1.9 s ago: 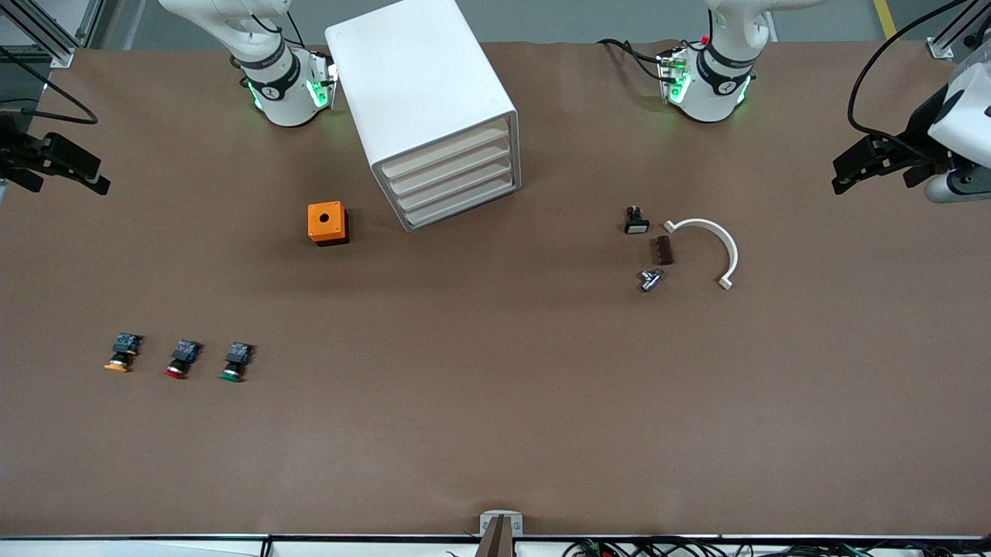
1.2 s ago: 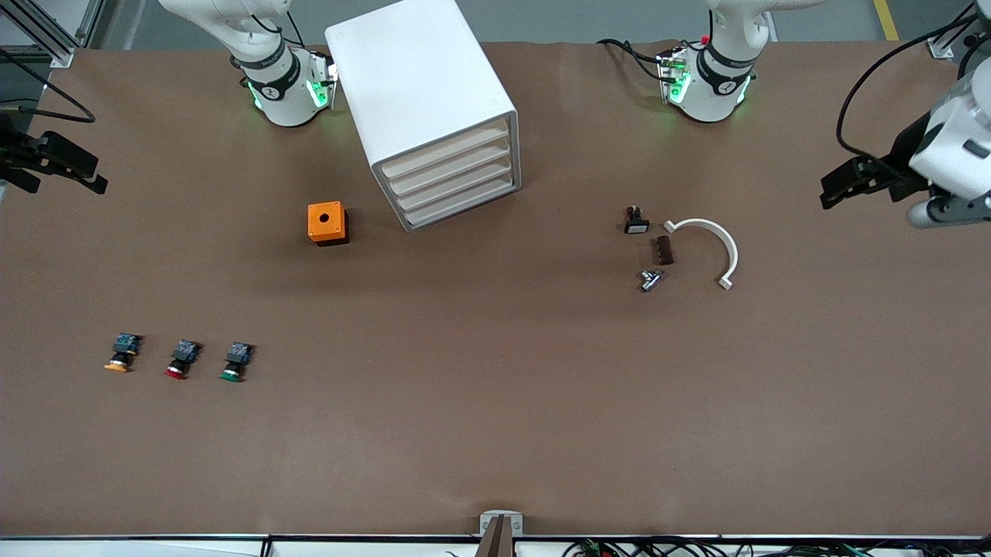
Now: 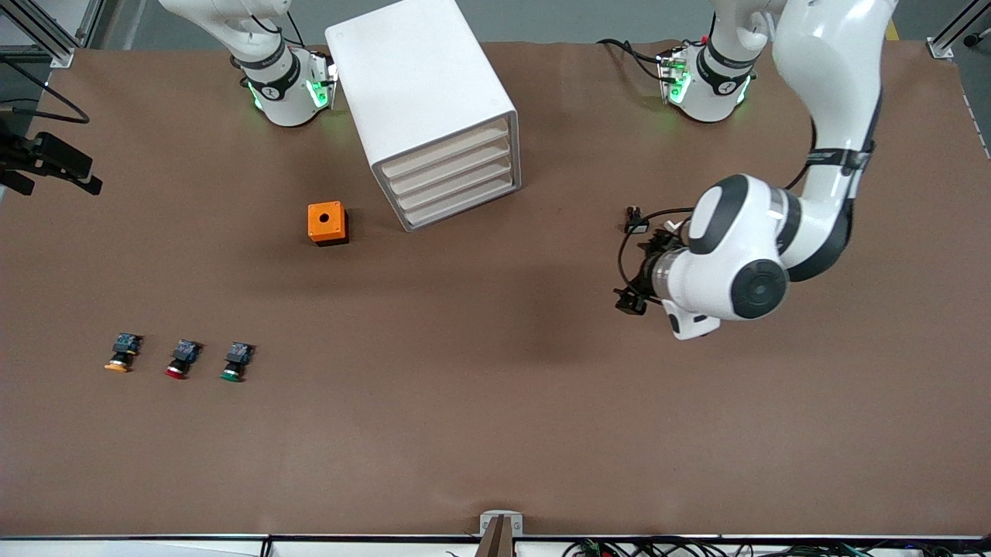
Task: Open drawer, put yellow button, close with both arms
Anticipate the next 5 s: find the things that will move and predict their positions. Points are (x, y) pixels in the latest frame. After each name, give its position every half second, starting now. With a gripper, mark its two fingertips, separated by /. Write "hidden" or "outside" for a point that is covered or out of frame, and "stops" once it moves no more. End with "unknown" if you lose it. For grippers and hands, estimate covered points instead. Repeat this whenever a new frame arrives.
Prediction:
yellow push button: (122, 353) (122, 353) (122, 353) (122, 353) (122, 353) (122, 353) (122, 353) (122, 353) (122, 353) (120, 346) (165, 295)
white drawer: (426, 101) (426, 101) (426, 101) (426, 101) (426, 101) (429, 109) (445, 146) (455, 172) stops
robot's left gripper: (619, 290)/(641, 249) (553, 266)/(552, 221) (507, 233)/(494, 195) (478, 188)/(468, 159) (464, 167)/(454, 140) (457, 151)/(455, 146) (478, 188)/(476, 184) (495, 216)/(493, 211) (526, 252)/(513, 224) (592, 294)/(575, 255) (630, 316)/(628, 270)
robot's right gripper: (34, 189)/(97, 189) (49, 221)/(108, 222) (49, 279)/(103, 285) (44, 322)/(92, 327) (75, 341)/(118, 346) (93, 342)/(134, 347) (101, 337)/(140, 342) (103, 339)/(142, 343) (116, 342)/(136, 343) (118, 341)/(135, 343) (158, 278)/(176, 286)

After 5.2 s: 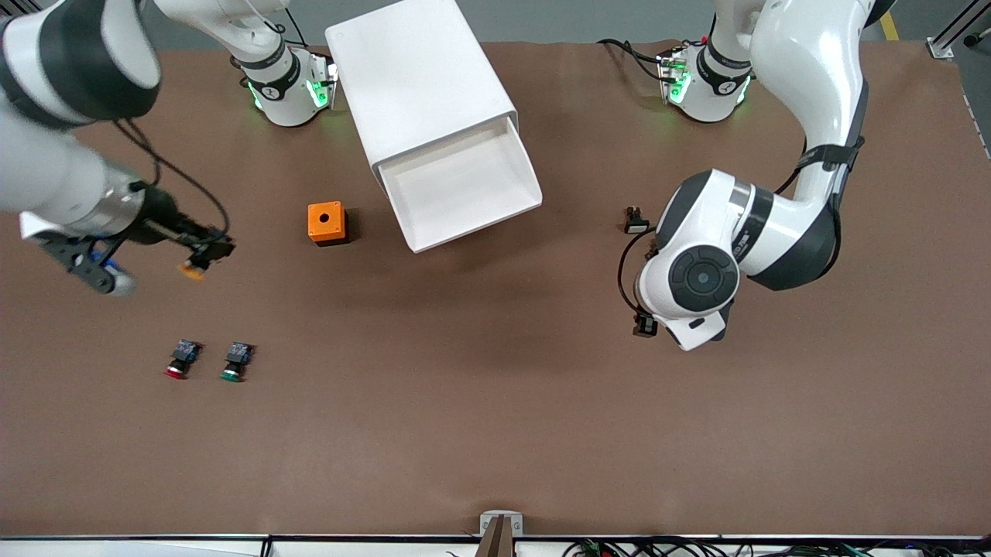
yellow push button: (200, 258) (351, 199) (427, 178) (460, 178) (471, 179) hidden hidden hidden hidden hidden hidden
white drawer: (457, 178) (457, 178) (457, 178) (457, 178) (457, 178) (448, 157) (440, 136) (431, 115) (426, 101) stops
robot's left gripper: (639, 316)/(647, 268) (637, 293)/(669, 253) (616, 272)/(662, 247) (560, 259)/(606, 243) (516, 245)/(561, 234) (491, 230)/(535, 217) (478, 217)/(520, 202) (457, 187)/(498, 172) (450, 171)/(490, 155) (449, 169)/(488, 151) (510, 243)/(548, 216)
robot's right gripper: (208, 238)/(226, 250) (373, 177)/(387, 193) (437, 163)/(447, 181) (473, 167)/(480, 184) (481, 168)/(488, 185) (476, 160)/(495, 193) (421, 161)/(466, 185) (327, 197)/(383, 206) (191, 251)/(250, 250) (104, 260)/(163, 260) (93, 259)/(155, 258)

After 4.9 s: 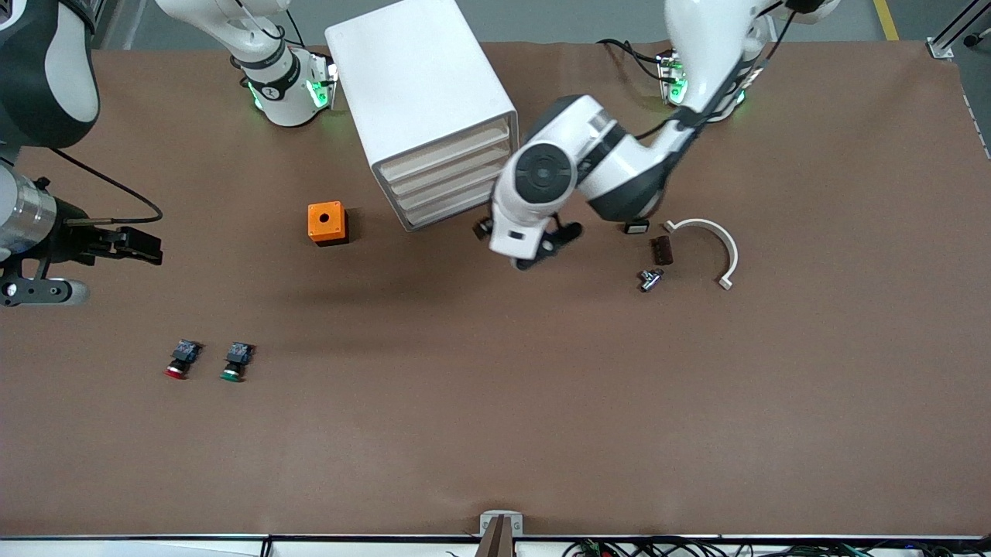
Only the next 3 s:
robot's left gripper: (489, 229)/(528, 204) (644, 281)/(682, 244) (764, 257)/(810, 225) (807, 201)/(867, 185) (821, 161)/(885, 152) (829, 177)/(894, 169) (830, 189)/(895, 181)
robot's right gripper: (95, 259)/(157, 258) (69, 258)/(128, 259) (48, 259)/(108, 260) (59, 238)/(125, 233) (40, 222)/(105, 220) (33, 205)/(97, 205) (38, 196)/(101, 196)

